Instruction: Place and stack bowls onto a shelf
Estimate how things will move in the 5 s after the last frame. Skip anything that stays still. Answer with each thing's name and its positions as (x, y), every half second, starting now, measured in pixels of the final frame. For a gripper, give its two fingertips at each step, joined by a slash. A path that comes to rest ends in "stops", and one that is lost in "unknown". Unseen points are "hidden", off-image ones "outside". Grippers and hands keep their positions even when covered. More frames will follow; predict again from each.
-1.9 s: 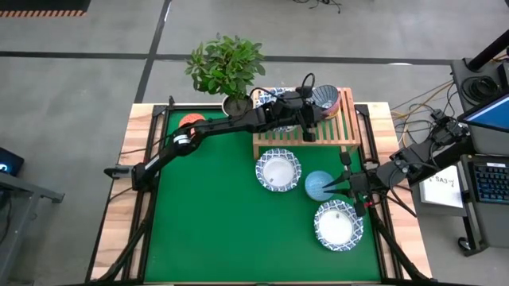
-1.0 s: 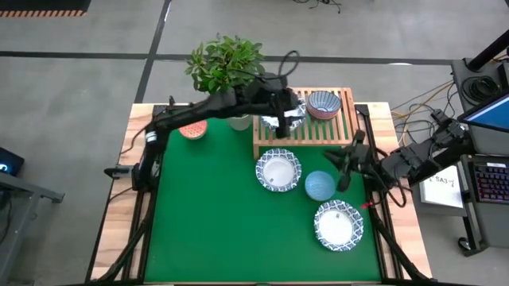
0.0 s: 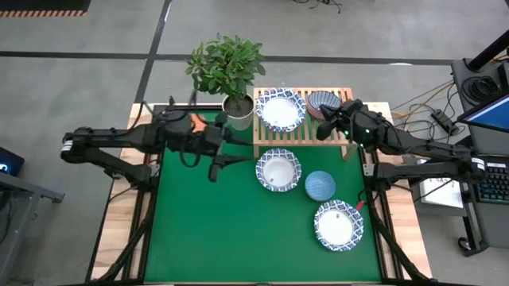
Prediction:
robot's left gripper: (251, 144)/(250, 157) (235, 141)/(233, 153) (236, 142)/(235, 154) (236, 142)/(235, 154) (237, 144)/(236, 156) (248, 152)/(247, 163) (247, 153)/(247, 163) (247, 153)/(247, 163) (244, 154)/(244, 164) (224, 159)/(227, 167) (230, 166)/(232, 175)
robot's right gripper: (319, 106)/(319, 106) (315, 109)/(315, 109) (323, 107)/(323, 107) (325, 110)/(325, 110) (330, 107)/(330, 107) (318, 106)/(318, 106) (310, 108)/(310, 108) (313, 109)/(313, 109) (315, 117)/(315, 117) (312, 163)/(312, 163) (300, 184)/(300, 184)

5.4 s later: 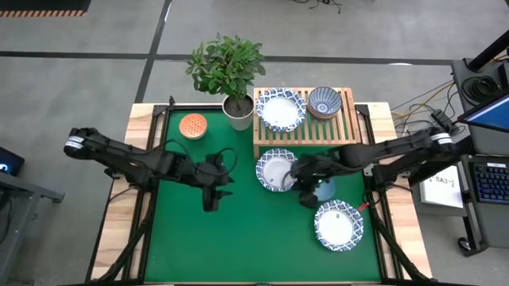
blue-rimmed white plate: (278, 170) (278, 170) (278, 170) (278, 169) (273, 178) (249, 172) (264, 130) (274, 110) (279, 106) stops
robot's left gripper: (234, 183)/(233, 193) (229, 184)/(227, 195) (218, 176)/(218, 186) stops
robot's right gripper: (291, 189)/(291, 189) (277, 198)/(277, 198) (274, 198)/(275, 190) (274, 191)/(275, 184) (271, 195)/(271, 195) (255, 194)/(255, 194) (267, 148)/(267, 147) (273, 125)/(273, 125) (275, 119)/(276, 117) (272, 127)/(274, 119) (264, 154)/(265, 149)

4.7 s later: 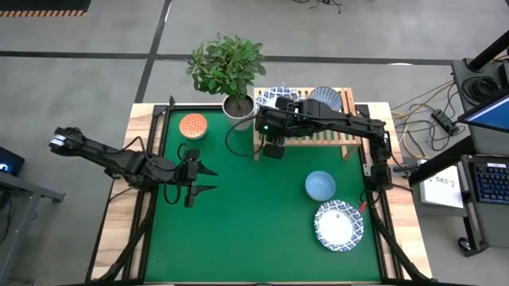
light blue bowl: (320, 186) (320, 186) (320, 186) (320, 186) (319, 186) (315, 187) (296, 187) (275, 154) (293, 109) (317, 78) (325, 89)
robot's right gripper: (269, 132)/(271, 125) (264, 168)/(265, 163) (279, 186)/(285, 178) (304, 195)/(310, 188) (302, 198)/(308, 191) (305, 196)/(305, 195) (287, 207)/(287, 207) (271, 170)/(271, 170) (284, 126)/(284, 126) (308, 86)/(308, 85) (312, 97)/(312, 97)

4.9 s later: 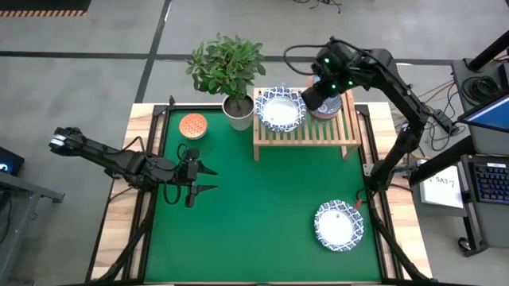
light blue bowl: (324, 87) (325, 98) stops
robot's right gripper: (312, 93)/(312, 93) (314, 108)/(314, 107) (316, 106)/(316, 106) (313, 105)/(318, 102) (311, 103)/(311, 103) (311, 102)/(311, 102) (321, 93)/(321, 93) (329, 97)/(329, 97) (324, 109)/(324, 109) (301, 165)/(301, 165) (311, 191)/(311, 191)

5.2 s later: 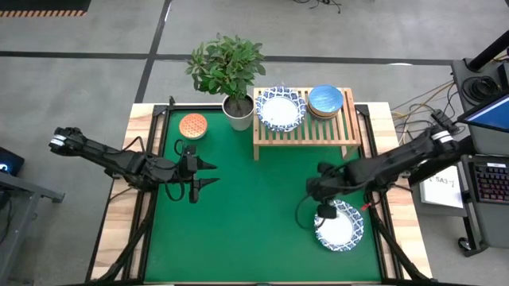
blue-rimmed white plate: (339, 226) (339, 226) (338, 225) (335, 224) (311, 218) (272, 176) (279, 111) (283, 98) (283, 101) (282, 104) (282, 107)
robot's left gripper: (218, 168)/(219, 178) (218, 168)/(219, 178) (218, 168)/(219, 178) (218, 168)/(219, 178) (217, 160)/(219, 170) stops
robot's right gripper: (314, 196)/(314, 196) (322, 210)/(321, 203) (322, 209)/(320, 201) (322, 211)/(321, 207) (307, 206)/(307, 206) (278, 159)/(278, 159) (299, 91)/(299, 91) (303, 85)/(303, 85) (295, 87)/(298, 85) (297, 87)/(301, 84) (311, 104)/(314, 100)

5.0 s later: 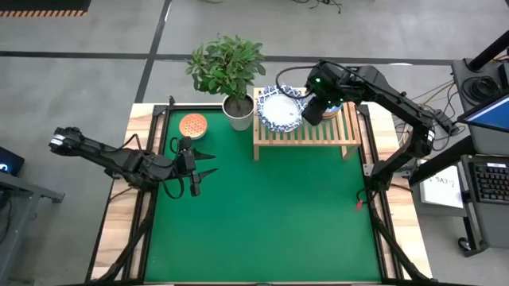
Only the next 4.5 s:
blue striped bowl: (324, 101) (324, 101) (324, 101) (324, 101) (324, 101) (324, 101) (325, 100) (326, 98) (325, 93) (324, 89)
pink bowl: (324, 105) (324, 105) (324, 105) (324, 105) (324, 105) (324, 105) (324, 103) (325, 101) (324, 97) (324, 92)
light blue bowl: (325, 99) (325, 99) (325, 99) (325, 99) (325, 98) (325, 98) (327, 97) (330, 95) (329, 89) (328, 84)
robot's right gripper: (311, 104)/(314, 100) (316, 108)/(317, 106) (316, 106)/(318, 105) (332, 99)/(333, 97) (330, 87)/(332, 86) (326, 86)/(328, 85) (329, 86)/(331, 86) (327, 86)/(328, 86) (327, 77)/(329, 76) (320, 77)/(322, 76)

